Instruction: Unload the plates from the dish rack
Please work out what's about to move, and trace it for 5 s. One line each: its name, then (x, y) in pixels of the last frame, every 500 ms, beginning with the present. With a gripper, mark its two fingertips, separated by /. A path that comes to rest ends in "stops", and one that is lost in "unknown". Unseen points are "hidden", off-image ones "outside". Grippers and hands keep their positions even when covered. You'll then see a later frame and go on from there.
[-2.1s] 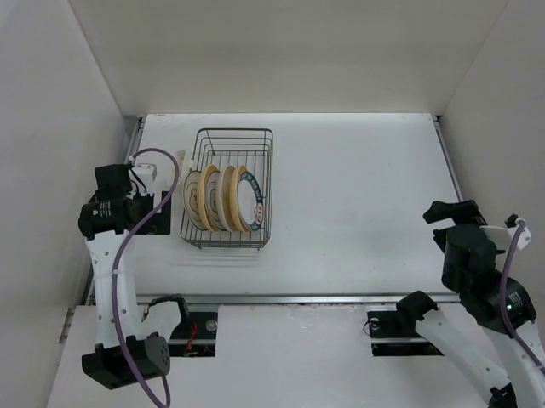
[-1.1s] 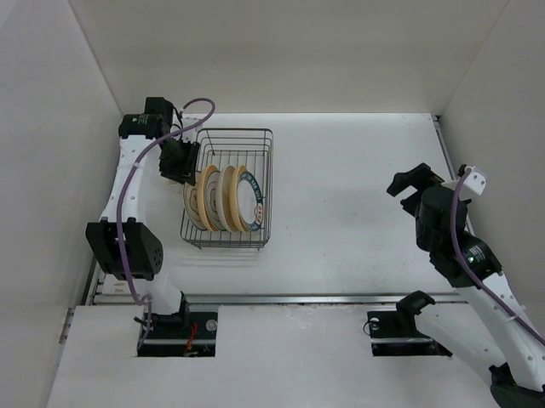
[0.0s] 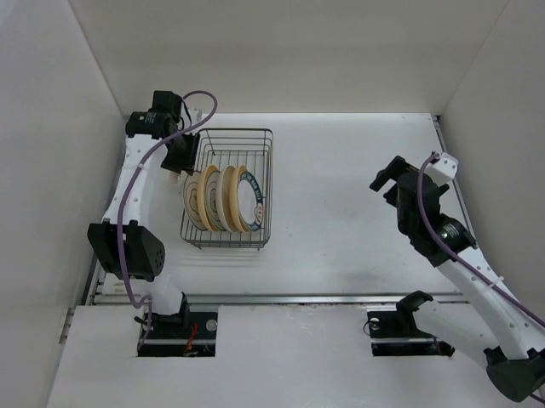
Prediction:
white plate with thin dark rim: (197, 201) (197, 201) (194, 167) (214, 127) (263, 155) (290, 160) (362, 157) (366, 188) (362, 194) stops
robot's left gripper: (182, 171)/(192, 173) (187, 192)/(191, 193) (177, 153)/(180, 154) (205, 116)/(208, 117) (245, 153)/(246, 152) (238, 160)/(256, 160) (182, 153)/(216, 158) (175, 180)/(208, 187) (193, 187)/(204, 189) (194, 178)/(200, 180) (191, 166)/(194, 167)
robot's right gripper: (381, 172)/(410, 188) (381, 172)/(409, 188) (380, 173)/(410, 187) (307, 179)/(328, 177) (283, 176)/(292, 173) (288, 170)/(288, 170) (369, 168)/(370, 169) (367, 203)/(373, 210) (366, 201)/(381, 217) (371, 198)/(388, 215) (374, 194)/(391, 210)

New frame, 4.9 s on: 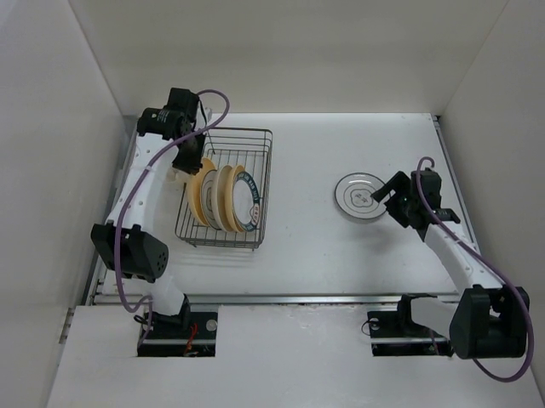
yellow plate: (202, 192) (205, 197) (205, 197) (205, 197) (205, 193) (206, 173) hidden (284, 174) (294, 179) (308, 184) (313, 226)
robot's left gripper: (190, 171)/(194, 171) (185, 159)/(199, 163) (193, 170)/(206, 174) (196, 174)/(200, 176) (196, 172)/(199, 174) (195, 146)/(197, 148) (191, 94)/(193, 95) (244, 126)/(247, 127) (270, 169)/(272, 170) (233, 151)/(264, 163) (179, 163)/(209, 174)
robot's right gripper: (373, 195)/(390, 211) (375, 190)/(393, 206) (376, 190)/(394, 206) (377, 192)/(394, 208) (377, 192)/(395, 208) (377, 192)/(395, 208) (368, 184)/(386, 196) (335, 185)/(349, 188) (316, 193)/(321, 195) (334, 188)/(334, 189) (339, 231)/(339, 231)

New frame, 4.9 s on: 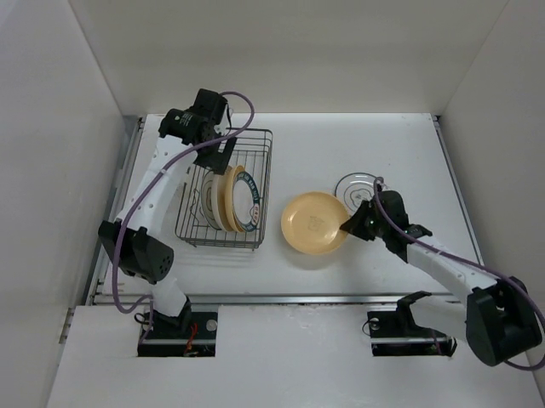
yellow plate: (315, 223) (306, 240) stops
white plate with thin dark rim: (213, 200) (213, 200) (213, 200) (209, 157) (217, 126) (281, 167) (287, 179) (347, 175) (371, 195) (361, 195) (361, 195)
robot's left gripper: (184, 159)/(215, 171) (184, 181)/(205, 188) (203, 190)/(205, 190) (195, 149)/(197, 150) (203, 116)/(205, 116) (261, 163)/(262, 163) (246, 166)/(268, 172) (196, 159)/(229, 168) (189, 168)/(222, 179) (189, 172)/(221, 183) (200, 181)/(218, 188)
robot's right gripper: (341, 227)/(342, 227) (323, 237)/(335, 241) (323, 233)/(339, 239) (327, 207)/(348, 213) (313, 189)/(331, 192) (300, 177)/(314, 180) (309, 180)/(309, 180) (381, 190)/(381, 190) (387, 207)/(388, 208) (372, 199)/(386, 216) (375, 189)/(389, 206)

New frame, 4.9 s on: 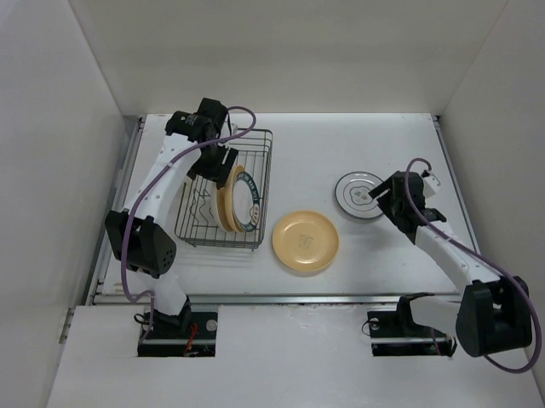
cream plate: (224, 198) (220, 200) (223, 152) (258, 155) (280, 182) (294, 178) (310, 219) (304, 241) stops
robot's left gripper: (197, 178)/(219, 187) (208, 187)/(212, 188) (199, 139)/(203, 140) (232, 140)/(236, 141) (258, 170)/(261, 171) (220, 167)/(250, 178) (162, 204)/(185, 208) (160, 201)/(188, 203) (201, 164)/(231, 175) (216, 172)/(237, 185) (223, 176)/(229, 180)
robot's right gripper: (374, 191)/(388, 208) (376, 190)/(391, 206) (372, 182)/(389, 196) (322, 179)/(339, 180) (302, 186)/(311, 186) (323, 184)/(324, 184) (336, 224)/(336, 224) (325, 231)/(341, 235) (326, 225)/(343, 229) stops

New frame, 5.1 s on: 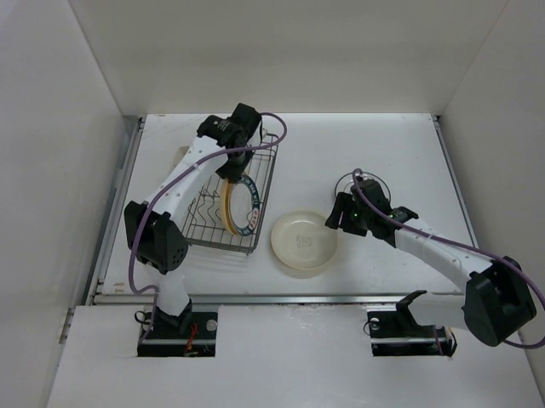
yellow plate: (233, 201) (234, 198) (235, 171) (242, 136) (272, 177) (284, 207) (299, 204) (315, 225) (304, 237) stops
white plate with green lettered rim: (244, 205) (244, 205) (244, 205) (244, 205) (244, 205) (244, 205) (244, 205) (244, 205) (244, 205) (241, 198) (237, 168)
robot's left gripper: (224, 177)/(230, 180) (226, 175)/(229, 177) (223, 143)/(225, 145) (217, 112)/(220, 113) (256, 162)/(258, 164) (269, 177)/(271, 178) (261, 172)/(277, 184) (220, 165)/(249, 183) (207, 176)/(234, 194) (233, 190)/(235, 192) (227, 155)/(230, 156)
robot's right gripper: (326, 223)/(343, 227) (327, 222)/(344, 226) (328, 220)/(345, 225) (322, 203)/(339, 208) (315, 183)/(333, 188) (313, 197)/(313, 197) (330, 203)/(330, 203) (347, 226)/(347, 226) (334, 239)/(341, 240) (331, 237)/(339, 238) (323, 212)/(345, 215)

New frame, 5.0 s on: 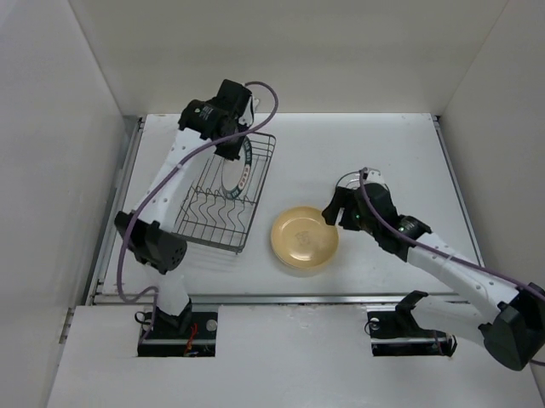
white plate with green lettered rim: (237, 167) (262, 162) (287, 188) (307, 182) (370, 180) (361, 191) stops
wire dish rack: (220, 188) (220, 188) (220, 188) (220, 188) (220, 188) (220, 188) (226, 181) stops
robot's left gripper: (227, 155)/(230, 156) (252, 157)/(254, 158) (269, 175)/(270, 176) (220, 159)/(250, 169) (140, 206)/(175, 207) (161, 222)/(181, 221) (181, 218)/(183, 218) (180, 217)/(182, 216) (184, 219)/(186, 218) (161, 216)/(186, 210) (105, 195)/(141, 180)
robot's right gripper: (323, 212)/(345, 215) (305, 194)/(324, 190) (300, 190)/(303, 189) (324, 185)/(325, 185) (381, 189)/(382, 190) (370, 195)/(378, 204) (371, 202)/(386, 217) (372, 201)/(388, 216) (424, 158)/(446, 182) (457, 171)/(480, 200) (480, 180)/(501, 213)

